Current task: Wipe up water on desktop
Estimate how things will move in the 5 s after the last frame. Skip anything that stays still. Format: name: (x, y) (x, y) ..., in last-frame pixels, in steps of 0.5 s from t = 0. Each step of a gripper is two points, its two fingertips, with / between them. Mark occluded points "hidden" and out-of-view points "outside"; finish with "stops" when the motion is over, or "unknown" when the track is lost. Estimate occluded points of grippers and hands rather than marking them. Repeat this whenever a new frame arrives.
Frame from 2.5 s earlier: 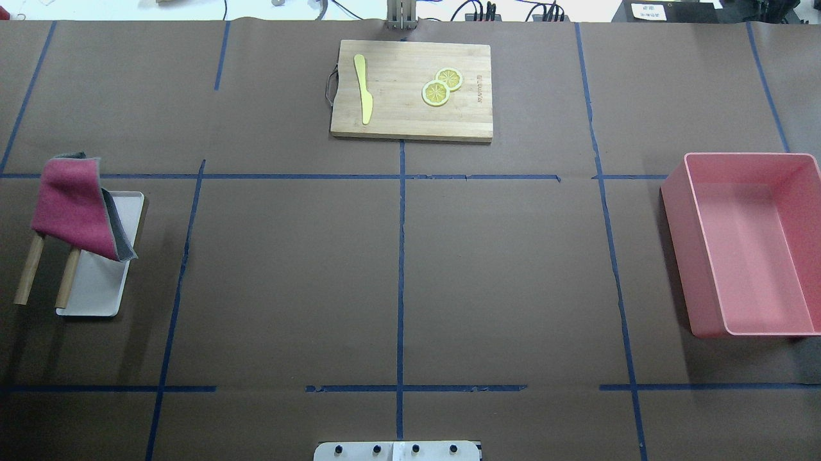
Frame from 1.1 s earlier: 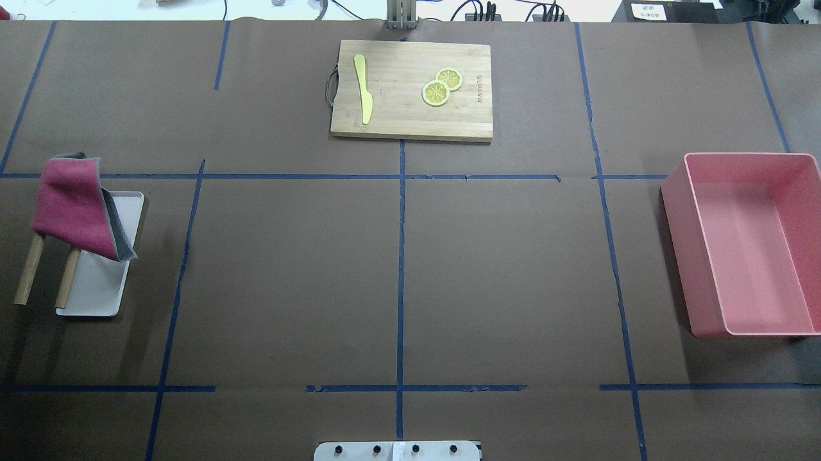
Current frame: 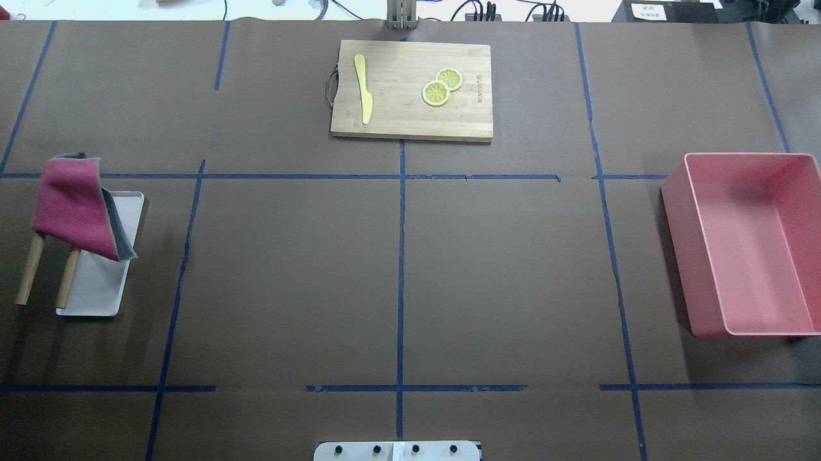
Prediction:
pink cloth: (80, 209) (80, 209) (80, 209) (80, 209) (80, 209) (85, 210) (78, 204) (60, 179) (58, 139) (114, 110) (218, 127)
robot's left gripper: outside outside/(28, 159) (12, 176)/(54, 171) (26, 185)/(61, 182) (40, 190)/(58, 188) (48, 195)/(59, 194) (49, 191)/(50, 191) (20, 170)/(21, 170) (24, 110)/(24, 110) (103, 84)/(104, 83) (217, 113)/(218, 112)
robot's right gripper: outside outside outside outside outside outside outside outside outside (785, 136)/outside (655, 104)/(696, 100)

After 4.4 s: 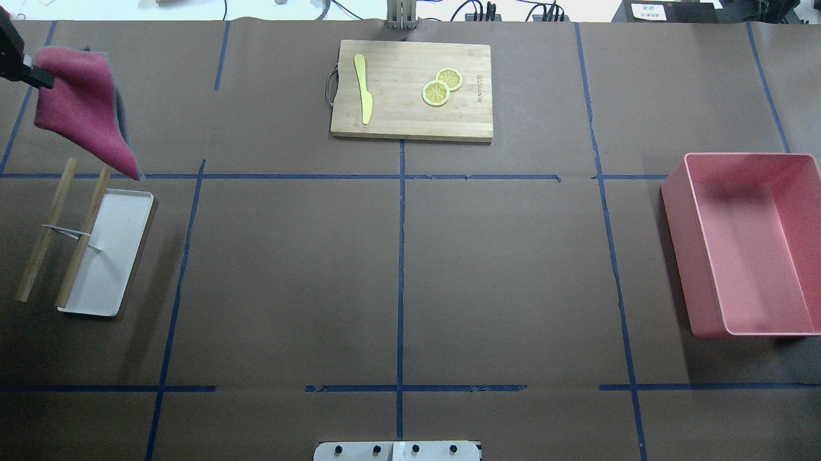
pink cloth: (85, 106) (197, 121) (282, 145) (330, 159) (364, 174) (381, 180) (387, 186) (390, 192) (386, 199) (385, 203) (394, 202)
robot's left gripper: (75, 82)/(76, 81) (192, 107)/(193, 106) (271, 131)/(272, 131) (313, 141)/(314, 140) (348, 156)/(349, 155) (368, 163)/(369, 162) (377, 175)/(378, 174) (379, 177)/(380, 176) (378, 177)/(379, 176) (377, 179)/(381, 174) (341, 178)/(384, 140)
robot's right gripper: (820, 151)/outside (686, 107)/(727, 104) (531, 126)/(573, 116) (399, 203)/(446, 182) (378, 227)/(425, 199) (378, 230)/(425, 201) (379, 230)/(425, 202) (380, 227)/(419, 203) (395, 215)/(399, 212) (396, 214)/(398, 213) (403, 213)/(405, 212)

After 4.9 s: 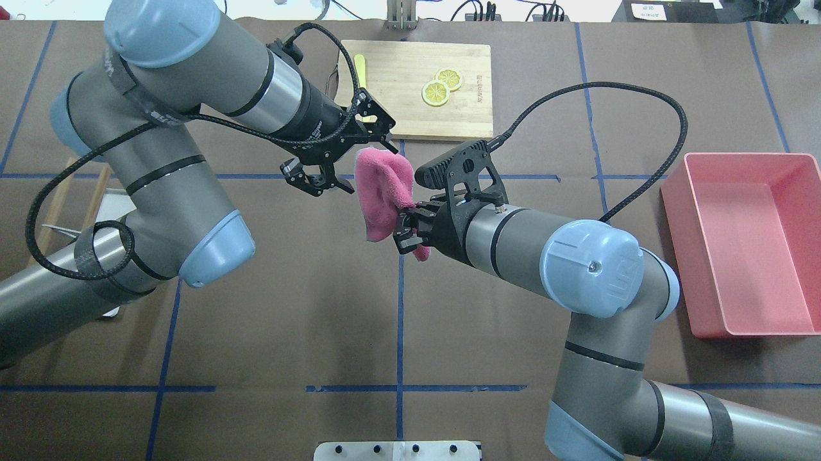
pink cloth: (389, 200) (428, 216) (474, 255) (481, 302) (486, 305) (505, 283) (524, 260) (543, 238) (496, 306) (474, 341) (511, 281)
robot's left gripper: (348, 183)/(388, 146) (274, 141)/(324, 108) (184, 117)/(240, 95) (92, 98)/(155, 87) (39, 85)/(104, 75) (35, 83)/(100, 72) (33, 82)/(98, 70) (30, 80)/(95, 68) (24, 76)/(89, 63) (18, 77)/(84, 65) (16, 80)/(81, 68)
robot's right gripper: (401, 212)/(403, 211) (437, 222)/(439, 221) (479, 254)/(481, 253) (479, 299)/(482, 298) (492, 287)/(494, 286) (548, 223)/(549, 222) (586, 195)/(588, 194) (551, 233)/(553, 232) (500, 304)/(501, 303) (476, 341)/(478, 341) (507, 287)/(509, 287)

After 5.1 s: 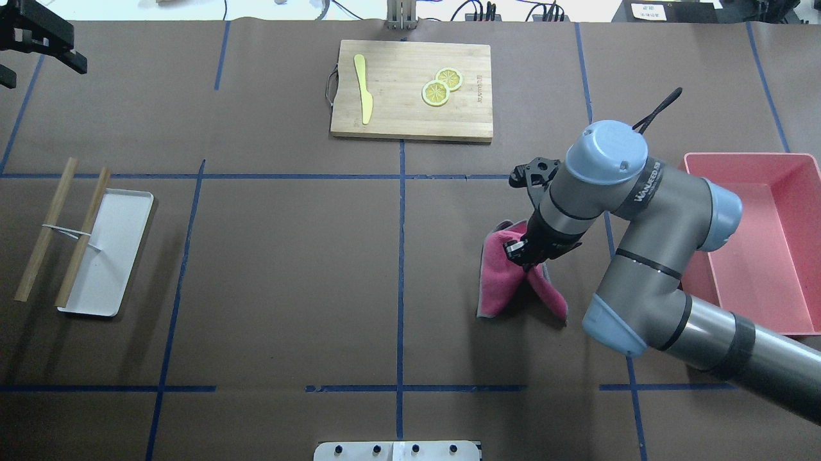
pink cloth: (517, 271) (564, 234) (613, 197) (715, 191) (777, 194) (761, 215) (745, 236) (738, 246) stops
robot's left gripper: (16, 80)/(81, 68) (16, 81)/(81, 68) outside/(63, 85) outside outside outside outside outside outside outside outside
robot's right gripper: (516, 277)/(518, 277) (561, 236)/(563, 236) (616, 189)/(618, 189) (744, 168)/(746, 168) (805, 186)/(808, 185) (811, 205)/outside outside outside outside stops

